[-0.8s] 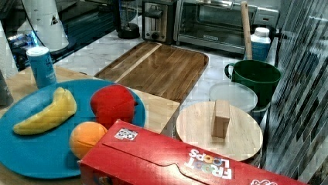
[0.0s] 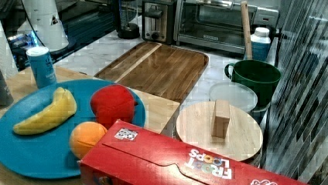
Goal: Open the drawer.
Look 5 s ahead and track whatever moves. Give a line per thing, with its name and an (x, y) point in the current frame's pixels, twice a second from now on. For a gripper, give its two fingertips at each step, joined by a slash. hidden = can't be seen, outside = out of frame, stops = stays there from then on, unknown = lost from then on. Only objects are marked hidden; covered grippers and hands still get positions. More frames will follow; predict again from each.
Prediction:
wooden drawer with black handle: hidden hidden hidden hidden hidden hidden hidden hidden (92, 110) (97, 106) (109, 95)
black robot gripper: outside outside (116, 39)/(143, 33) (100, 52)/(130, 42) (104, 60)/(132, 50) (110, 69)/(136, 58) (107, 83)/(131, 75) (105, 85)/(131, 80) (102, 87)/(130, 84) (107, 85)/(136, 84) (125, 73)/(148, 73)

